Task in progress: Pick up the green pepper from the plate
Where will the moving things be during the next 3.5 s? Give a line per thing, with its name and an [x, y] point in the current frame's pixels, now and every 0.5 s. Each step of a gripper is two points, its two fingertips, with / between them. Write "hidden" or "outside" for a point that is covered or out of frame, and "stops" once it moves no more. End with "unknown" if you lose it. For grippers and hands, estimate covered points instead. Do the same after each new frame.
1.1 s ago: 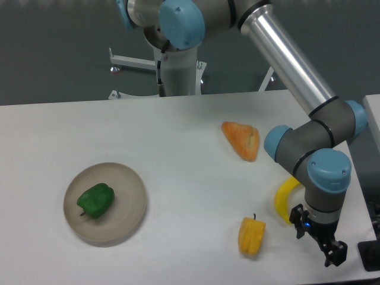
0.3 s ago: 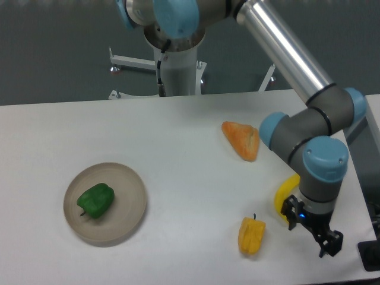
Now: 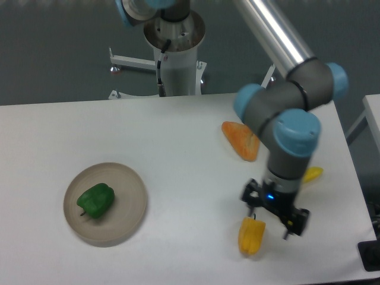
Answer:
green bell pepper: [96, 201] [96, 201] [96, 201] [96, 201] [95, 201] [95, 201] [96, 202] [125, 202]
gripper: [296, 239]/[264, 217] [190, 209]/[157, 194] [131, 197]/[101, 184] [118, 197]/[89, 183] [112, 201]/[85, 185] [105, 201]/[90, 191] [101, 201]/[91, 194] [142, 200]/[131, 193]

